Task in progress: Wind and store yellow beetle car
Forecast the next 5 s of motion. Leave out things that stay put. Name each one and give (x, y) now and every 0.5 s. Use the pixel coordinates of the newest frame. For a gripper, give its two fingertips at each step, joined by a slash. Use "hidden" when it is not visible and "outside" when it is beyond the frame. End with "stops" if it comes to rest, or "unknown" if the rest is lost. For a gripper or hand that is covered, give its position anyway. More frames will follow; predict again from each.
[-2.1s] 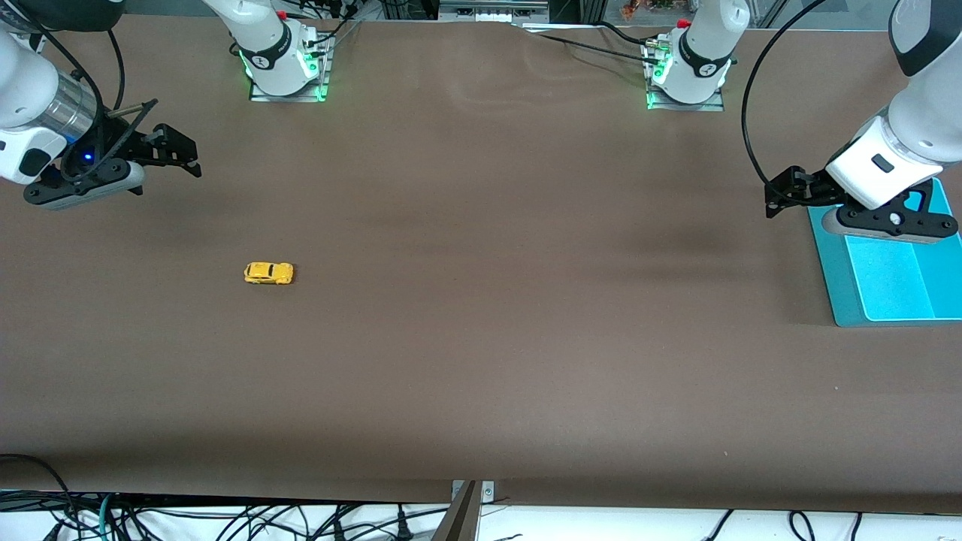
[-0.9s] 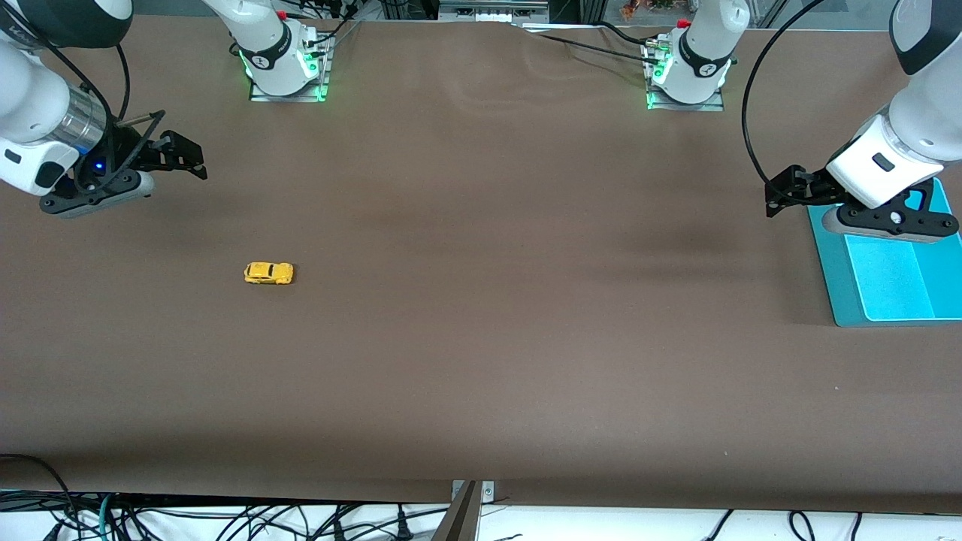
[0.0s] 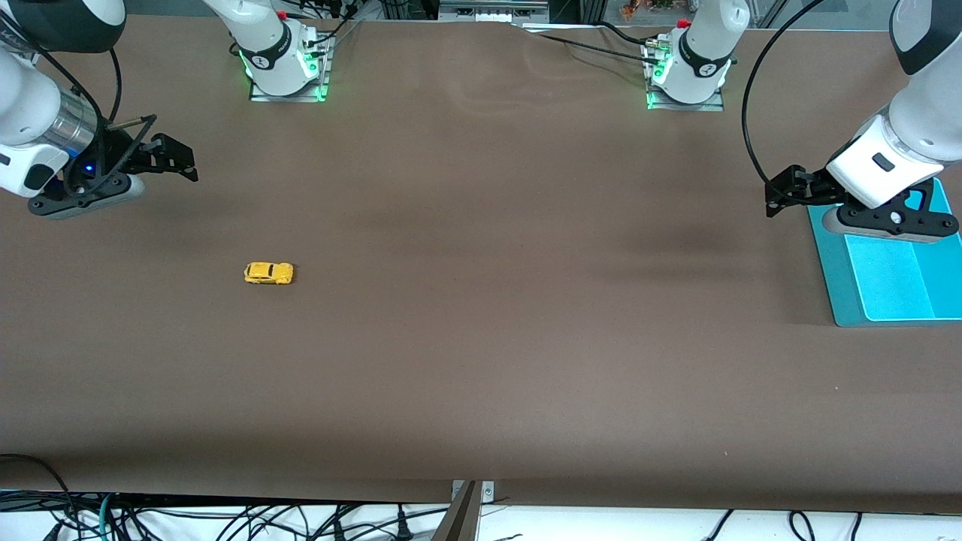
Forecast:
yellow beetle toy car: (269, 274) (269, 274) (269, 274) (269, 274) (269, 274) (269, 274) (269, 274) (269, 274) (270, 273) (287, 270) (292, 269)
robot's right gripper: (140, 192)/(193, 177) (138, 192)/(191, 177) (135, 192)/(188, 178) (140, 195)/(192, 181) (175, 225)/(221, 209) (216, 248)/(251, 221) (245, 272)/(261, 236) (260, 286)/(266, 249) (266, 280)/(270, 259) (286, 278)/(287, 262) (291, 277)/(291, 260)

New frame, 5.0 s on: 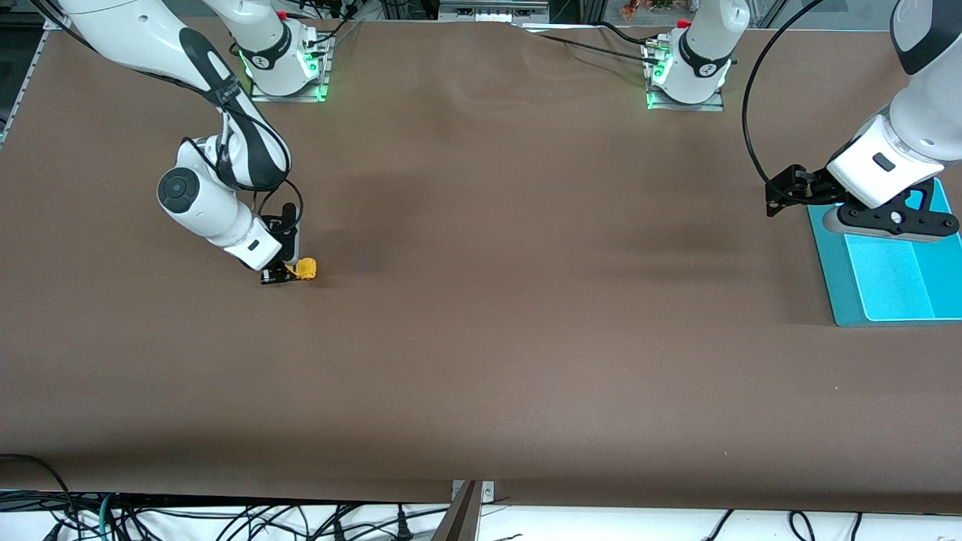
yellow beetle toy car: (293, 269) (262, 272) (213, 269) (187, 263) (196, 263) (324, 266) (458, 268) (605, 270) (683, 271) (721, 272) (723, 272)
robot's left gripper: (771, 210)/(831, 217) (771, 210)/(831, 217) (771, 210)/(831, 217) (771, 210)/(831, 217) (771, 210)/(831, 217) (771, 210)/(831, 217) (772, 210)/(832, 217) (759, 202)/(817, 210) (745, 200)/(794, 224) (733, 227)/(764, 264) (730, 239)/(747, 277)
robot's right gripper: (291, 277)/(291, 260) (262, 279)/(263, 263) (210, 277)/(212, 261) (182, 270)/(184, 254) (188, 271)/(191, 248) (187, 284)/(190, 247) (160, 287)/(171, 245) (123, 250)/(155, 207) (120, 211)/(172, 183) (129, 181)/(185, 166) (127, 174)/(183, 162)

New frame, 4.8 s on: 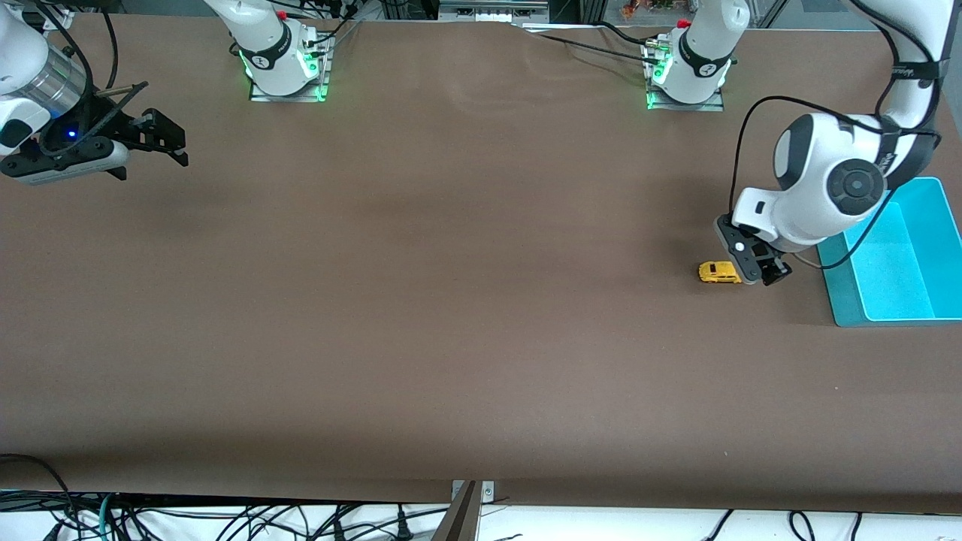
yellow beetle toy car: (723, 272) (723, 272) (723, 272) (723, 272) (755, 271) (828, 259) (891, 246) (873, 255) (870, 254) hidden hidden
robot's left gripper: (732, 235)/(753, 273) (726, 251)/(736, 289) (724, 251)/(731, 288) (721, 258)/(725, 282) (752, 262)/(756, 281) (832, 248)/(835, 270) (903, 237)/(905, 258) (882, 244)/(882, 273) (889, 256)/(889, 300) (784, 260)/(795, 307) (707, 245)/(748, 280)

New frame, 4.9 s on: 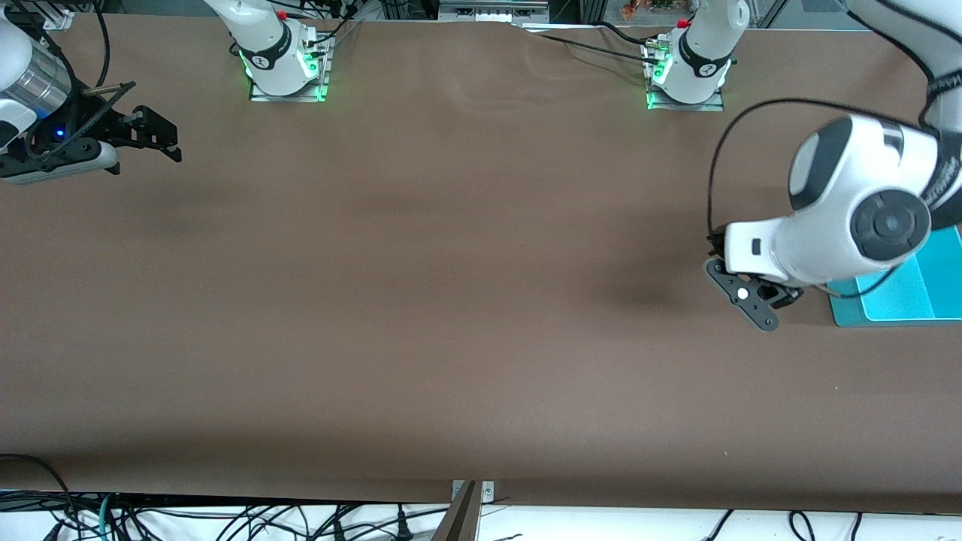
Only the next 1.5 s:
robot's left gripper: (716, 251)/(753, 289) (753, 221)/(813, 243) (781, 200)/(843, 214) (780, 202)/(841, 214)

